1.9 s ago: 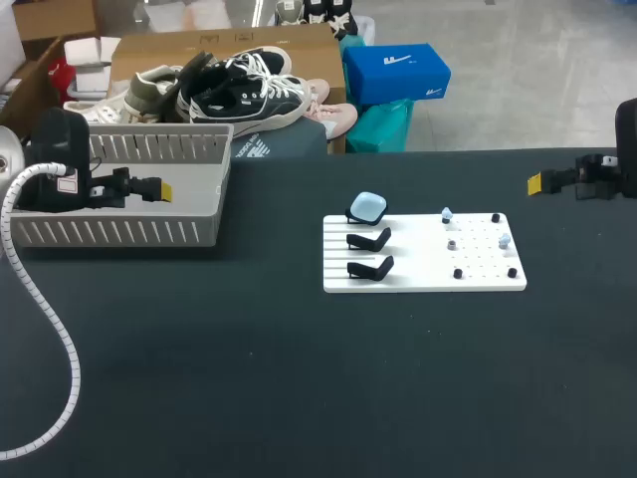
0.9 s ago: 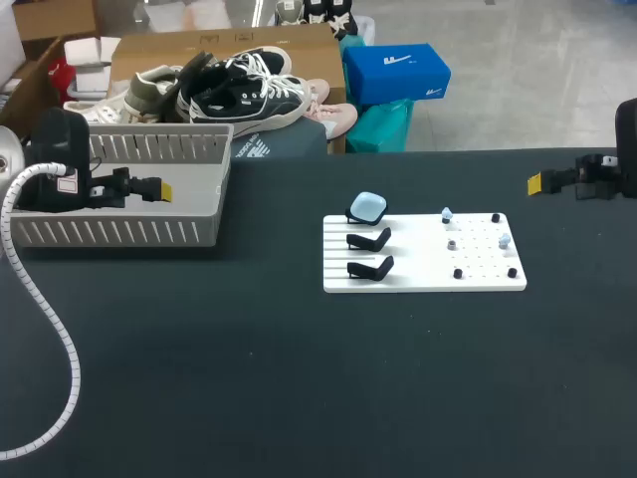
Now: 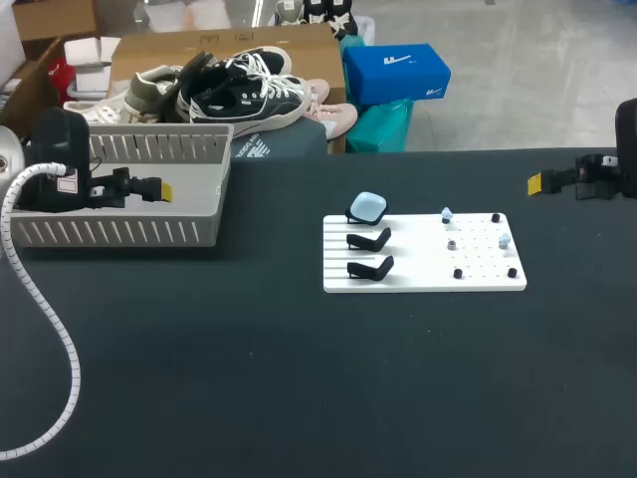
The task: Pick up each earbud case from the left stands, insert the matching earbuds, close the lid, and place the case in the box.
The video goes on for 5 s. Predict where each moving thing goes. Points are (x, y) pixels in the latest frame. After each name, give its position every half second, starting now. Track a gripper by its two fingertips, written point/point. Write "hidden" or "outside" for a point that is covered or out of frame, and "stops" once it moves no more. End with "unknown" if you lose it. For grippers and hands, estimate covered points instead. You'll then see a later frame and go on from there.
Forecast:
robot's left gripper: (123, 201)/(168, 195) (123, 201)/(168, 195) (167, 167)/(207, 179) (222, 143)/(246, 171) (276, 145)/(288, 180) (319, 159)/(324, 196) (332, 177)/(334, 211) (340, 188)/(343, 217) (348, 197)/(352, 217) (355, 198)/(358, 216) (359, 199)/(362, 215)

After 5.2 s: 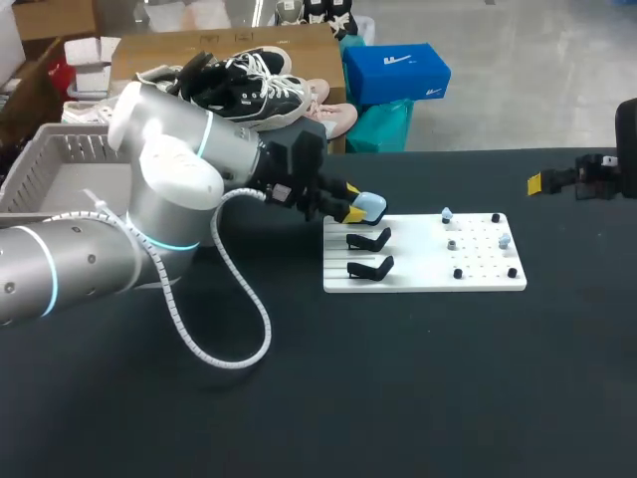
light blue earbud case: (368, 207) (370, 205) (366, 195) (364, 180) (373, 189) (379, 205) (387, 209) (395, 212) (409, 216) (420, 218) (422, 219)
robot's left gripper: (360, 199)/(362, 216) (361, 200)/(364, 213) (360, 194)/(362, 204) (356, 172)/(357, 182) (367, 186)/(367, 199) (370, 200)/(371, 213) (369, 200)/(370, 214) (374, 205)/(376, 219) (404, 211)/(405, 226) (418, 213)/(418, 227) (416, 215)/(417, 229)
robot's right gripper: (532, 188)/(576, 192) (532, 188)/(576, 192) (532, 188)/(576, 192) (532, 188)/(576, 192) (532, 188)/(576, 192) (532, 188)/(576, 192) (532, 188)/(576, 192) (532, 188)/(576, 192) (531, 191)/(575, 194) (515, 206)/(557, 201) (482, 229)/(522, 219)

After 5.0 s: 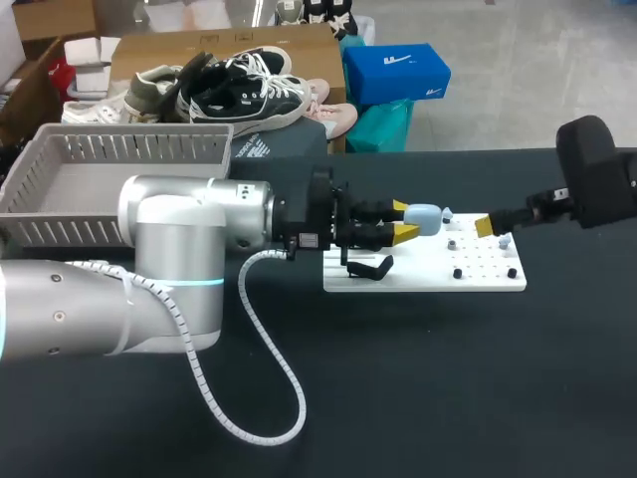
light blue earbud case: (422, 219) (420, 219) (420, 219) (420, 219) (420, 219) (420, 219) (420, 219) (420, 217) (414, 216) (409, 218) (408, 218)
robot's left gripper: (416, 215)/(417, 229) (414, 215)/(415, 229) (414, 215)/(415, 229) (414, 215)/(415, 229) (414, 215)/(415, 229) (414, 215)/(415, 229) (413, 215)/(414, 229) (414, 216)/(415, 229) (410, 215)/(411, 229) (401, 218)/(403, 231) (401, 218)/(403, 232)
robot's right gripper: (482, 229)/(522, 219) (450, 237)/(490, 226) (430, 235)/(470, 225) (425, 232)/(464, 223) (426, 232)/(465, 223) (425, 228)/(465, 220) (425, 221)/(466, 212) (428, 199)/(469, 186) (484, 215)/(530, 196) (500, 239)/(548, 217) (498, 244)/(531, 226)

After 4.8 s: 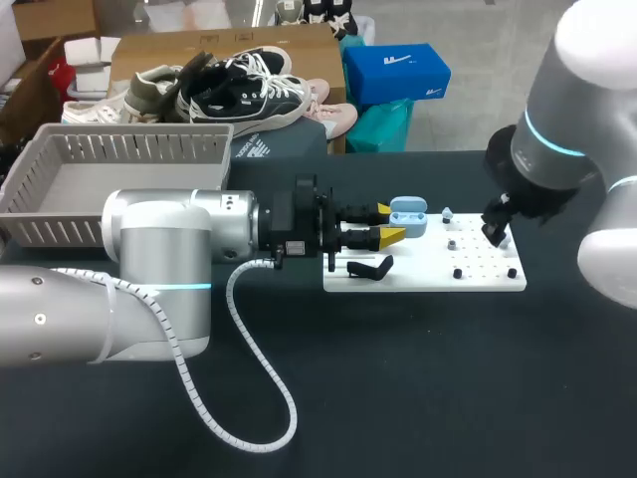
light blue earbud: (505, 240) (505, 240) (505, 240) (505, 240) (505, 240) (505, 240) (505, 237) (508, 223) (498, 201) (469, 190) (456, 188)
robot's right gripper: (497, 240)/(537, 219) (501, 246)/(529, 232) (499, 250)/(522, 238) (498, 246)/(519, 235) (503, 245)/(518, 237) (505, 247)/(516, 241) (506, 246)/(515, 241) (506, 230)/(515, 225) (497, 201)/(506, 196) (462, 195)/(472, 189) (446, 199)/(455, 193)

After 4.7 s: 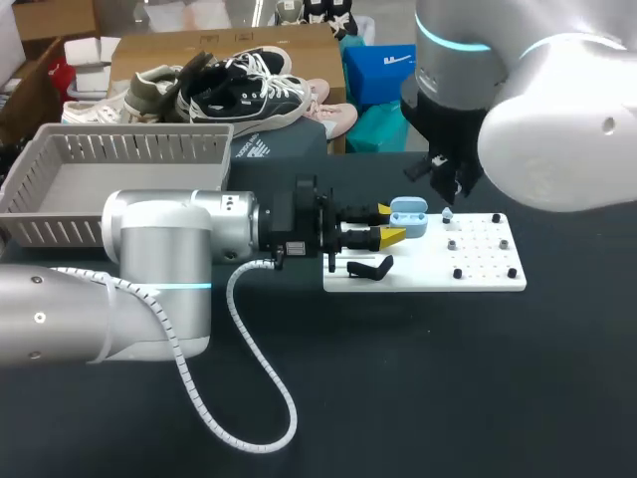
light blue earbud: (456, 189) (455, 188) (455, 187) (449, 189) (439, 193) (434, 196) (424, 203) (424, 204) (428, 200) (429, 193) (425, 200)
robot's right gripper: (451, 198)/(460, 192) (445, 198)/(454, 192) (447, 198)/(458, 194) (441, 200)/(452, 198) (437, 200)/(449, 199) (431, 204)/(443, 202) (422, 210)/(433, 209) (422, 209)/(434, 209) (430, 205)/(442, 206) (428, 200)/(439, 201) (423, 209)/(434, 210)

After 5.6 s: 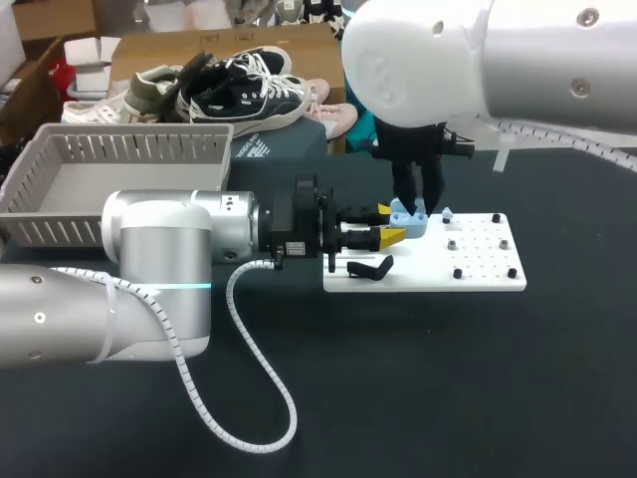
robot's right gripper: (419, 212)/(430, 213) (417, 216)/(428, 217) (418, 216)/(429, 217) (419, 218)/(429, 219) (418, 219)/(429, 220) (411, 218)/(432, 220) (410, 202)/(437, 206) (406, 213)/(438, 218) (405, 227)/(439, 232) (412, 228)/(445, 232) (417, 222)/(450, 227)

